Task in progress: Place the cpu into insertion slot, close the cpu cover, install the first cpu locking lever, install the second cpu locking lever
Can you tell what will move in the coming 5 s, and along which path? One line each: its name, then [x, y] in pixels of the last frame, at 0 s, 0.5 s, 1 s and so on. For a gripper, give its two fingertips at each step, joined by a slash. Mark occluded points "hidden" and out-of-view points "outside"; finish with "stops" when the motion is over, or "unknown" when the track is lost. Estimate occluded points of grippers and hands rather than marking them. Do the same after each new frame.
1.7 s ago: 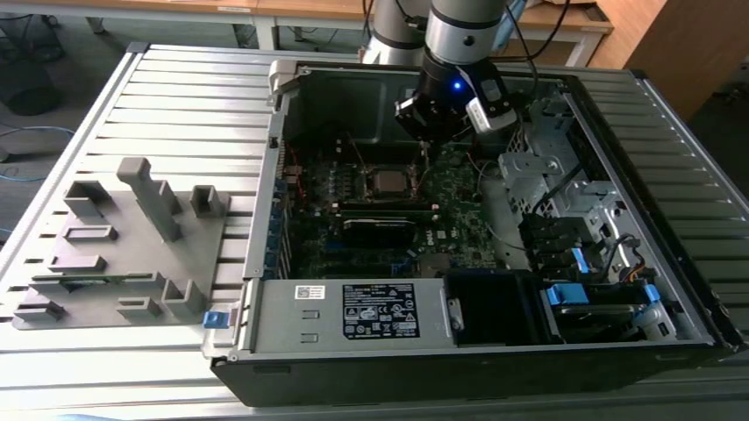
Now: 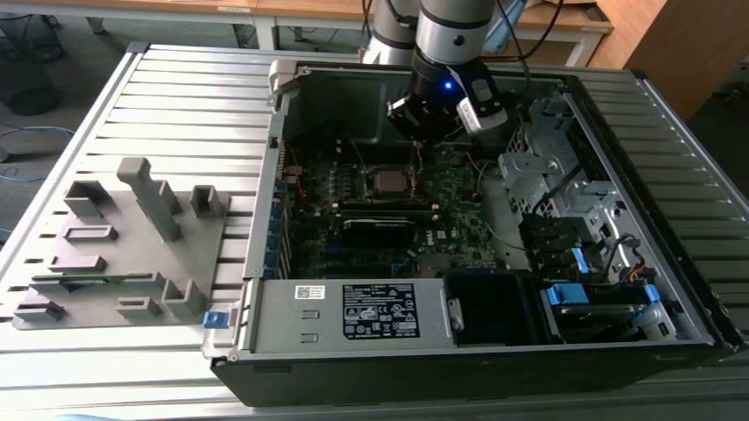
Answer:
metal CPU locking lever: [419, 167] [408, 177] [397, 187] stops
gripper: [426, 155]/[426, 155] [426, 155]/[425, 155] [425, 155]/[424, 155] [424, 155]/[423, 155] [423, 155]/[423, 155] [422, 155]/[422, 155] [422, 155]/[422, 155] [422, 156]/[421, 156] [420, 157]/[419, 157] [414, 159]/[413, 159] [408, 161]/[408, 161]

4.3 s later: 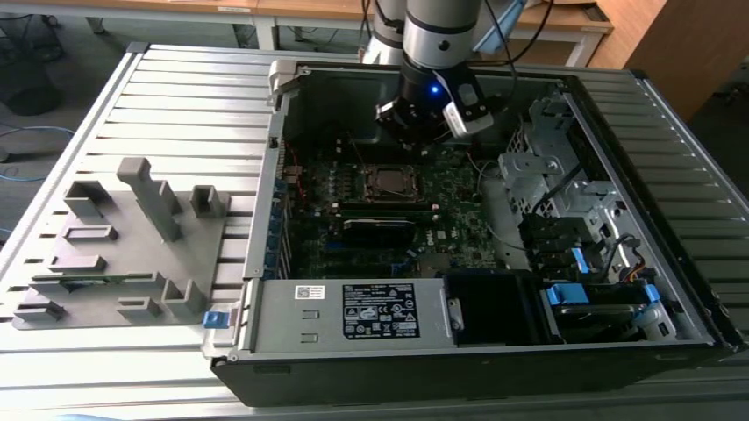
gripper: [416, 158]/[416, 158] [410, 160]/[410, 160] [405, 162]/[405, 162] [405, 163]/[404, 163] [405, 163]/[404, 163] [404, 164]/[404, 164] [403, 166]/[403, 166] [402, 168]/[401, 168] stops

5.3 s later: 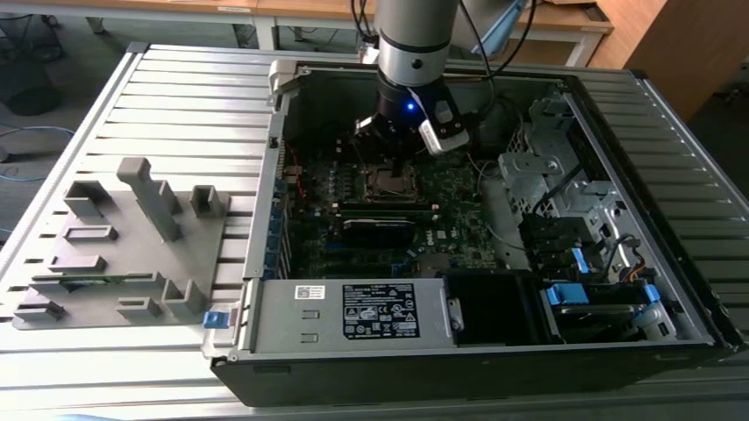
gripper: [399, 172]/[399, 172] [399, 172]/[398, 172] [398, 172]/[398, 172] [398, 172]/[397, 172] [397, 172]/[396, 172] [397, 172]/[396, 172] [397, 171]/[397, 171] [398, 167]/[397, 167] [397, 166]/[397, 166] [389, 167]/[389, 167] [377, 167]/[377, 167]

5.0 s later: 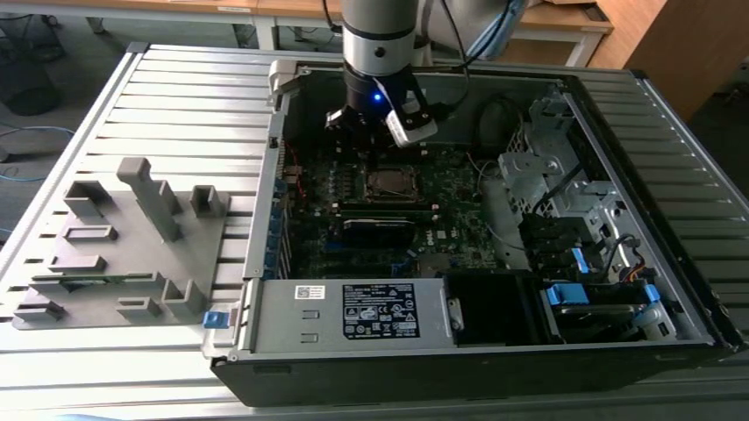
gripper: [377, 167]/[377, 167] [367, 167]/[367, 167] [361, 168]/[361, 168] stops

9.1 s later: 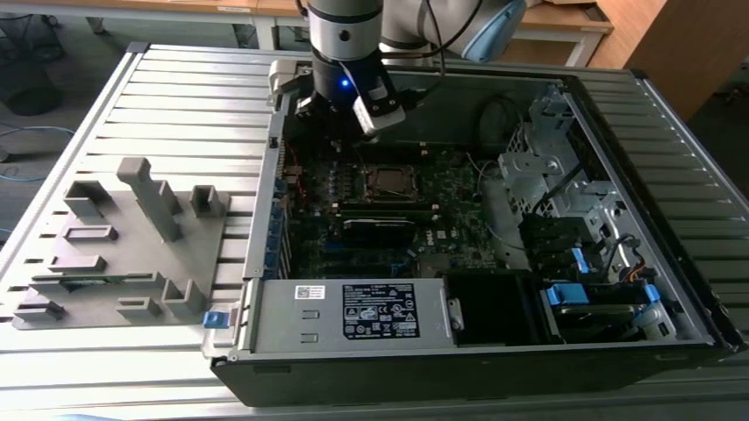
gripper: [351, 157]/[350, 157] [350, 157]/[350, 157] [350, 154]/[350, 154] [350, 153]/[350, 153] [350, 152]/[349, 152] [348, 151]/[348, 151] [346, 150]/[346, 150] [346, 148]/[345, 148] stops

